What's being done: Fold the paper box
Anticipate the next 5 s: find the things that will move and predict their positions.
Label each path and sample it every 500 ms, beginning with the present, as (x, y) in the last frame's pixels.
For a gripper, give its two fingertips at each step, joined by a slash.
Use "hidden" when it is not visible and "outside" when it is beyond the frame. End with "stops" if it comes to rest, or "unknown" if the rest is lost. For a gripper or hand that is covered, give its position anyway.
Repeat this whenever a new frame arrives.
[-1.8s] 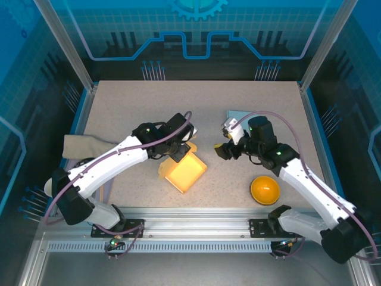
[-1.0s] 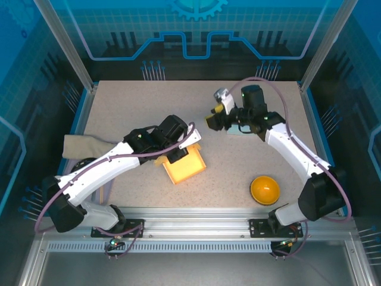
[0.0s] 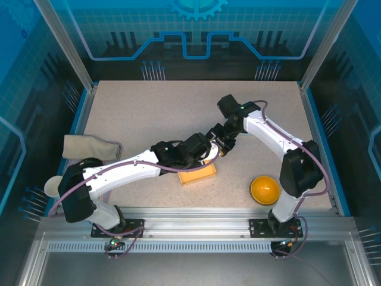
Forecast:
robot's left gripper: (198, 152)/(198, 152) (199, 152)/(199, 153) (200, 154)/(200, 154) (203, 153)/(203, 153) (204, 152)/(204, 152) stops
robot's right gripper: (206, 144)/(216, 153) (205, 147)/(211, 154) (203, 152)/(207, 157) (204, 149)/(209, 155) (210, 146)/(217, 154) (216, 142)/(225, 149) (211, 139)/(221, 147) (213, 143)/(222, 151) (216, 137)/(226, 144) (210, 142)/(221, 148) (205, 147)/(215, 154)

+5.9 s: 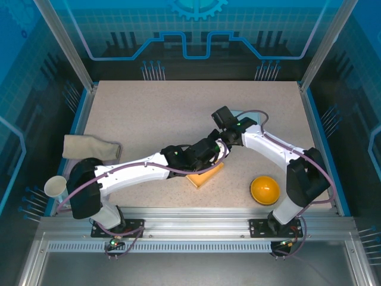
yellow paper box: (202, 166) (207, 164) (215, 161) (216, 157) (213, 159) (211, 155) (215, 156) (218, 158) (222, 160) (227, 166) (229, 169)
robot's left gripper: (208, 154)/(208, 154) (206, 150)/(208, 155) (177, 132)/(186, 137) (178, 143)/(190, 137) (183, 150)/(194, 143) (189, 145)/(200, 137) (197, 149)/(207, 140) (199, 154)/(209, 145) (203, 156)/(214, 148) (199, 165)/(209, 158) (201, 166)/(211, 159)
robot's right gripper: (207, 151)/(208, 151) (214, 148)/(214, 148) (224, 144)/(224, 145) (226, 142)/(226, 142) (226, 145)/(226, 146) (225, 139)/(225, 140) (227, 140)/(227, 141) (229, 143)/(229, 144) (231, 145)/(231, 146) (239, 153)/(239, 154) (242, 162)/(245, 166)

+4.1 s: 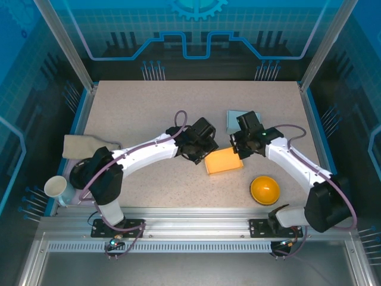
yellow paper box: (223, 161) (227, 167) (229, 170) (229, 171) (229, 176) (227, 174) (220, 168) (213, 161) (209, 156) stops
robot's left gripper: (203, 157)/(213, 149) (200, 165)/(211, 158) (201, 167)/(212, 160) (200, 169)/(210, 162) (196, 169)/(207, 163) (193, 170)/(204, 163) (181, 157)/(193, 150) (185, 163)/(196, 158) (184, 163)/(196, 158) (183, 160)/(197, 154) (188, 160)/(206, 149)
robot's right gripper: (233, 146)/(233, 147) (239, 155)/(240, 156) (243, 162)/(245, 167) (242, 166)/(248, 172) (242, 172)/(253, 179) (239, 173)/(250, 180) (223, 148)/(232, 156) (222, 150)/(233, 158) (219, 152)/(232, 154) (216, 155)/(227, 157) (217, 156)/(228, 159)

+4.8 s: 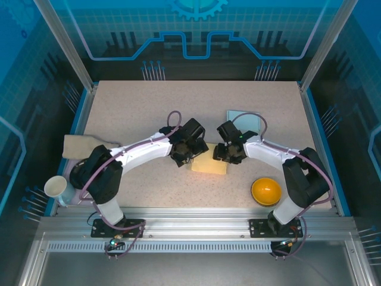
robot's left gripper: (186, 161)/(202, 151) (188, 162)/(206, 151) (190, 164)/(207, 152) (191, 168)/(207, 155) (191, 170)/(207, 157) (193, 171)/(208, 157) (195, 171)/(209, 156) (194, 172)/(208, 158) stops

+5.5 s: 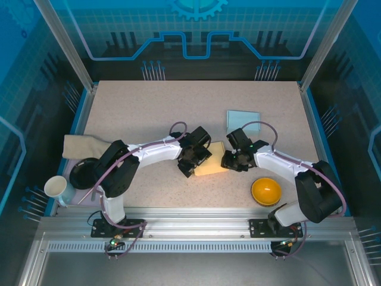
robot's left gripper: (192, 173)/(205, 160) (191, 172)/(205, 159) (192, 172)/(205, 159) (195, 173)/(208, 159) (194, 173)/(207, 160) (193, 171)/(205, 158) (192, 171)/(205, 158) (189, 171)/(204, 157) (188, 166)/(204, 152) (186, 162)/(202, 148) (187, 163)/(202, 149)
robot's right gripper: (225, 165)/(230, 166) (225, 164)/(229, 165) (225, 163)/(229, 163) (225, 162)/(230, 164) (225, 163)/(230, 164) (225, 161)/(229, 162) (224, 162)/(231, 163) (226, 162)/(236, 162) (221, 149)/(232, 149) (218, 152)/(227, 153) (216, 153)/(225, 153)

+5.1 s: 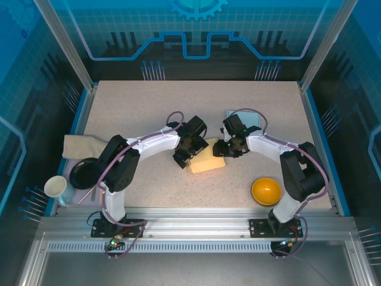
robot's left gripper: (186, 164)/(202, 150) (186, 167)/(201, 153) (189, 170)/(202, 155) stops
robot's right gripper: (216, 154)/(225, 154) (213, 155)/(222, 156) (214, 155)/(223, 157) (214, 155)/(224, 157) (216, 157)/(225, 159) (221, 165)/(227, 166) stops

